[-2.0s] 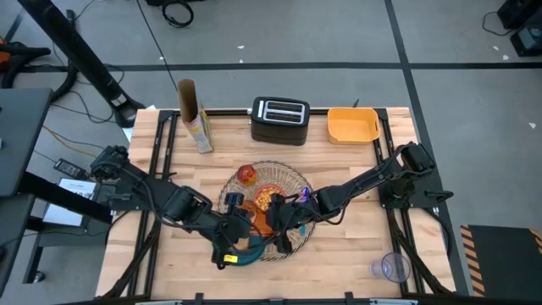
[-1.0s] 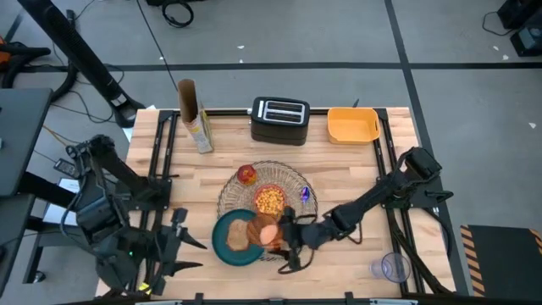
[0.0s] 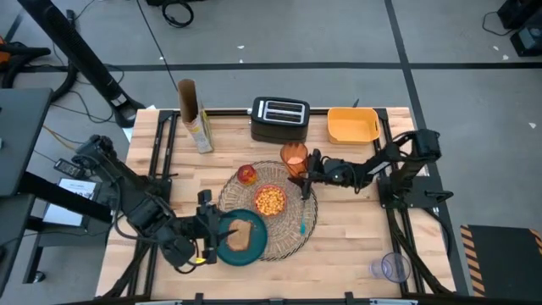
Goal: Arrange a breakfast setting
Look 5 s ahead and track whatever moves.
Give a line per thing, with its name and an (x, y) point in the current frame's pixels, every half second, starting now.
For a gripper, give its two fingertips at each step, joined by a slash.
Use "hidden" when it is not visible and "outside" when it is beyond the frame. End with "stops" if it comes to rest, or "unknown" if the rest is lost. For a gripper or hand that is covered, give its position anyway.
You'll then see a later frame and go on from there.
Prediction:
robot's right gripper: (287, 177)/(292, 162) (281, 177)/(284, 162) (280, 179)/(282, 164) (280, 179)/(282, 164) (280, 181)/(283, 166) (282, 184)/(284, 166) (282, 184)/(284, 166) (291, 182)/(293, 164) (297, 184)/(300, 166) (302, 183)/(306, 166) (310, 192)/(312, 175)

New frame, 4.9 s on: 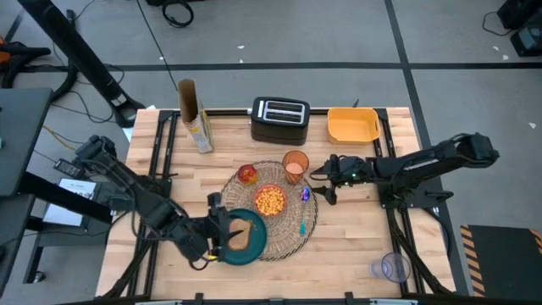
robot's left gripper: (243, 217)/(244, 229) (246, 197)/(246, 206) (230, 172)/(231, 178) (216, 168)/(217, 173) (209, 174)/(210, 180) (208, 172)/(208, 175) (212, 176)/(212, 178) stops
robot's right gripper: (309, 189)/(313, 173) (313, 193)/(311, 180) (325, 179)/(325, 178) (339, 163)/(339, 163) (339, 173)/(339, 173) (338, 178)/(337, 178) (335, 175)/(335, 174) stops

